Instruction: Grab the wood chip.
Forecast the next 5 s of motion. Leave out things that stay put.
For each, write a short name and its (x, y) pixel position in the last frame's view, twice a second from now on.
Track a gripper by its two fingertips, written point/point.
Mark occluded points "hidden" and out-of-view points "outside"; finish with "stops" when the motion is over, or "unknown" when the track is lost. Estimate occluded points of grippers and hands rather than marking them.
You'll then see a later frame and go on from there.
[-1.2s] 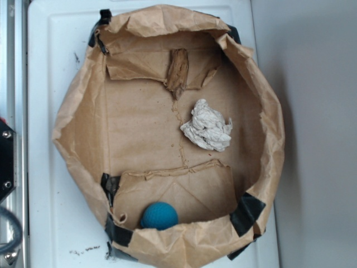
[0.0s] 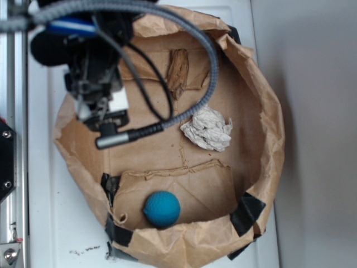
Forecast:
brown wood chip: (178, 73) hidden hidden hidden hidden (178, 73) hidden hidden (181, 78) (185, 76) (191, 77)
crumpled white paper: (207, 128) (207, 128) (207, 128) (207, 128) (207, 128) (207, 128) (201, 140) (196, 148) (196, 142) stops
black robot gripper: (92, 75)/(124, 67) (120, 88)/(151, 73) (148, 101)/(179, 79) (159, 100)/(190, 75) (160, 89)/(192, 65) (161, 79)/(194, 57) (163, 82)/(195, 61) (166, 87)/(195, 68) (169, 84)/(198, 66) (171, 79)/(201, 63) (179, 81)/(206, 68)

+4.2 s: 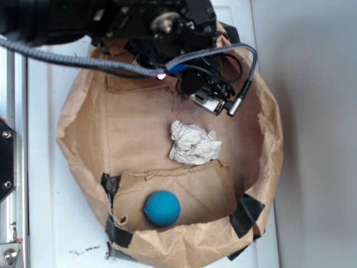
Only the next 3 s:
brown wood chip: (182, 75) (188, 76) (194, 78) (200, 79) (202, 84) hidden hidden
black robot gripper: (166, 78)/(198, 60) (174, 80)/(203, 65) (182, 82)/(207, 70) (190, 84)/(212, 75) (195, 89)/(211, 80) (178, 95)/(195, 85) (168, 99)/(185, 88)

